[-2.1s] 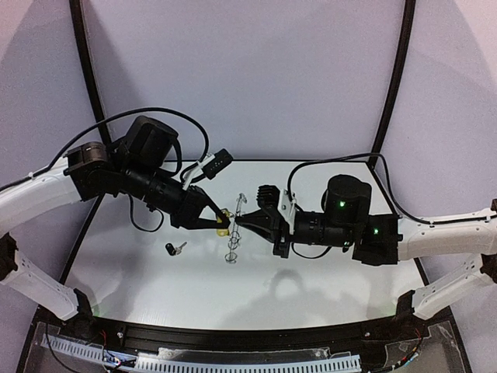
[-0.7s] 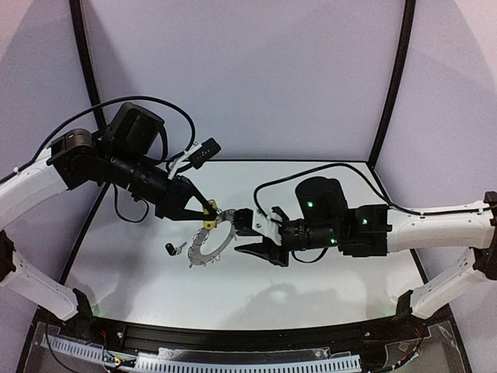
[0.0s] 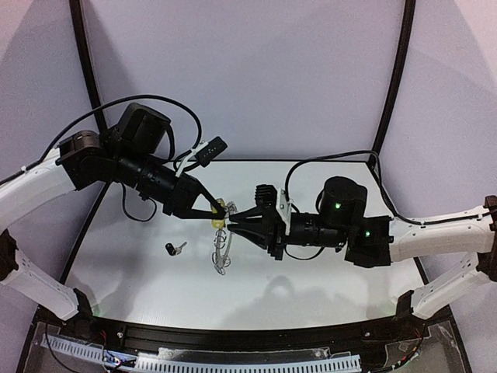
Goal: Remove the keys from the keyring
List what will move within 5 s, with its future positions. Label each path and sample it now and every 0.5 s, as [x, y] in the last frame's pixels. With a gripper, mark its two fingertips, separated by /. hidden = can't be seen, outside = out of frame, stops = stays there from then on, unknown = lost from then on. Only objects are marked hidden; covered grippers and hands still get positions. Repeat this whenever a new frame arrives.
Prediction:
metal ring disc with small keyrings: [225, 235] [223, 238] [217, 230] [229, 234] [224, 232] [238, 236] [244, 233] [250, 233] [246, 231] [241, 231] [235, 226]
key with yellow tag: [218, 214] [218, 215] [218, 215] [220, 216] [222, 221] [220, 225] [224, 228] [235, 230] [239, 228] stops
left gripper: [224, 216]/[224, 213] [225, 217]/[225, 214] [224, 217]/[224, 214] [225, 219]/[225, 216] [228, 223]/[228, 220] [222, 230]/[223, 227] [227, 233]/[228, 230] [226, 232]/[227, 229] [225, 220]/[226, 217] [234, 218]/[235, 215] [236, 217]/[237, 214]
right gripper: [227, 227]/[229, 218] [224, 224]/[228, 211] [224, 217]/[226, 211] [229, 214]/[229, 212] [231, 219]/[231, 216] [236, 215]/[236, 212] [237, 212]/[238, 209] [247, 212]/[247, 210] [251, 211]/[251, 208] [247, 210]/[247, 207] [246, 206]/[246, 203]

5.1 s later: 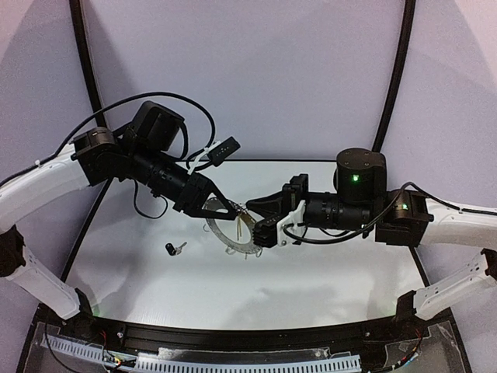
metal ring disc with small keyrings: [235, 225] [211, 201] [230, 223] [240, 210] [239, 196] [232, 189] [252, 180] [279, 167] [274, 183] [274, 185] [271, 193]
key with yellow tag: [239, 227] [210, 195] [227, 205] [235, 190] [237, 174] [233, 164] [240, 180] [251, 205] [256, 227] [261, 227] [258, 231]
left gripper: [236, 217]/[237, 214] [208, 187]/[208, 185] [222, 198]/[222, 196] [232, 181]/[232, 179] [233, 166]/[233, 164] [226, 160]/[226, 158] [219, 173]/[219, 170] [213, 191]/[213, 188] [222, 206]/[226, 196] [233, 212]/[235, 204] [224, 200]/[226, 191]
right gripper: [246, 206]/[246, 203] [248, 226]/[259, 180] [241, 204]/[271, 202] [223, 220]/[251, 208] [208, 211]/[236, 197] [216, 186]/[238, 179] [248, 181]/[258, 176] [280, 175]/[281, 171] [277, 192]/[278, 188] [278, 194]/[279, 190] [274, 200]/[274, 196]

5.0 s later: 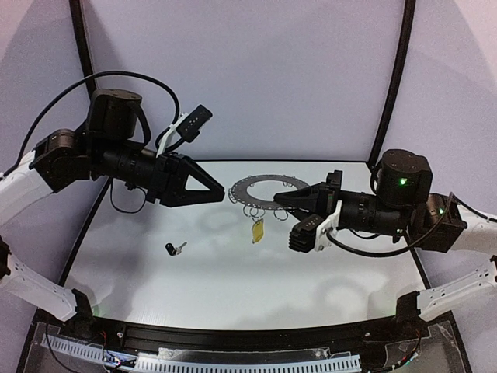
metal ring disc with small keyrings: [271, 193] [268, 194] [266, 185] [264, 179] [264, 181] [262, 181] [257, 184] [235, 203] [203, 225] [195, 211] [194, 208]
key with yellow tag: [258, 231] [255, 229] [253, 219] [251, 214] [248, 215] [247, 216] [243, 212] [223, 213] [199, 217] [194, 209] [196, 206]
left gripper: [223, 199]/[224, 190] [236, 209]/[238, 203] [231, 207]/[233, 201] [231, 202]/[233, 197] [238, 195]/[239, 191] [241, 196]/[242, 192] [239, 197]/[239, 193] [221, 200]/[221, 197] [198, 206]/[198, 204] [192, 201]/[192, 198] [192, 196]/[192, 194]
right gripper: [274, 200]/[275, 196] [269, 200]/[270, 197] [268, 191]/[269, 188] [267, 186]/[268, 183] [266, 186]/[267, 183] [265, 186]/[266, 183] [261, 189]/[261, 186] [252, 211]/[257, 195] [236, 236]/[247, 203] [203, 236]/[212, 205] [192, 233]/[204, 211]

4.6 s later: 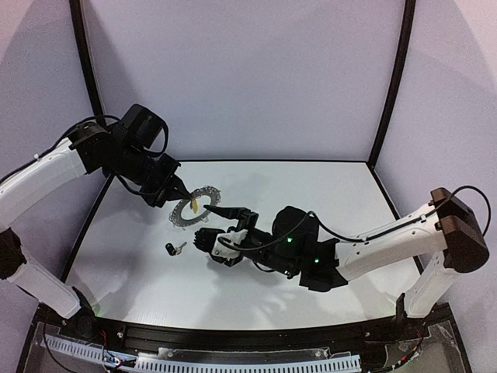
metal ring disc with small keyrings: [195, 207] [193, 208] [190, 215] [191, 213] [192, 210] [192, 207] [192, 206] [191, 208] [190, 208] [191, 210] [210, 215]
key with yellow tag: [193, 205] [196, 206] [195, 207] [196, 205] [197, 204] [197, 201] [197, 200] [198, 202] [198, 202] [201, 203] [215, 208]
left gripper: [191, 198]/[191, 196] [193, 196]/[193, 194] [192, 195]/[192, 193] [193, 194]/[193, 192] [195, 193]/[195, 191] [195, 191]/[195, 189] [195, 191]/[195, 188] [195, 192]/[195, 190] [195, 192]/[195, 189] [195, 194]/[195, 191] [196, 197]/[201, 185]
right gripper: [196, 237]/[204, 206] [191, 233]/[204, 212] [186, 229]/[203, 213] [187, 220]/[204, 206] [187, 211]/[205, 199] [188, 197]/[203, 192] [190, 197]/[204, 192] [190, 198]/[201, 194] [191, 196]/[198, 194] [194, 196]/[197, 195] [206, 205]/[207, 202]

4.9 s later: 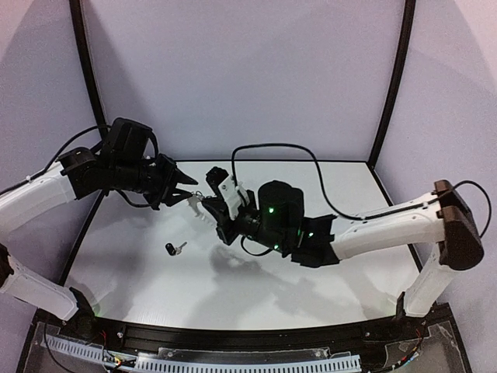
metal ring disc with small keyrings: [208, 211] [219, 230] [229, 248] [236, 250] [240, 251] [246, 250] [244, 247] [240, 238] [239, 231] [241, 239] [236, 241]
key with yellow tag: [210, 206] [231, 216] [253, 227] [261, 229] [263, 228] [265, 227] [268, 225] [269, 219] [269, 215] [265, 221] [263, 224]
left gripper: [193, 195]/[198, 183] [208, 205]/[212, 192] [222, 215]/[225, 202] [228, 228]/[234, 212] [230, 234]/[237, 219] [234, 229]/[239, 219] [240, 221]/[242, 214] [243, 215]/[244, 211] [244, 209]/[245, 206] [238, 213]/[239, 210] [236, 216]/[236, 213]
right gripper: [202, 202]/[203, 200] [219, 214]/[220, 211] [236, 226]/[237, 223] [243, 228]/[244, 225] [246, 227]/[246, 223] [247, 225]/[248, 222] [249, 222]/[250, 219] [251, 214]/[252, 211] [252, 210]/[253, 207] [248, 216]/[248, 213] [244, 219]/[245, 216]

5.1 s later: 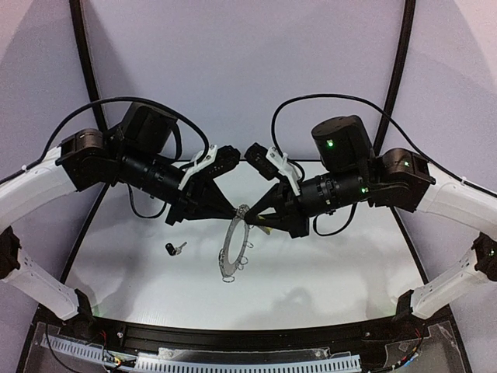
metal ring disc with small keyrings: [235, 241] [237, 235] [234, 233] [245, 236] [242, 238] [242, 249] [251, 247] [262, 240] [264, 231] [247, 244] [235, 253]
key with yellow tag: [263, 224] [261, 223] [258, 223] [269, 224] [259, 224] [247, 235] [253, 230] [263, 221] [251, 223] [237, 243] [226, 257]
left gripper: [235, 216]/[236, 213] [236, 217]/[237, 214] [234, 219]/[235, 216] [246, 215]/[247, 212] [247, 216]/[248, 212] [244, 229]/[245, 226] [251, 229]/[252, 226] [261, 224]/[262, 221] [255, 225]/[257, 219] [231, 231]/[235, 211] [207, 211]/[208, 181]
right gripper: [244, 219]/[245, 216] [243, 217]/[243, 214] [239, 217]/[240, 214] [252, 218]/[253, 214] [254, 218]/[270, 200] [294, 202]/[317, 192] [310, 203]/[331, 197] [315, 210]/[334, 205] [320, 211]/[337, 207] [324, 206]/[341, 202] [329, 199]/[346, 196]

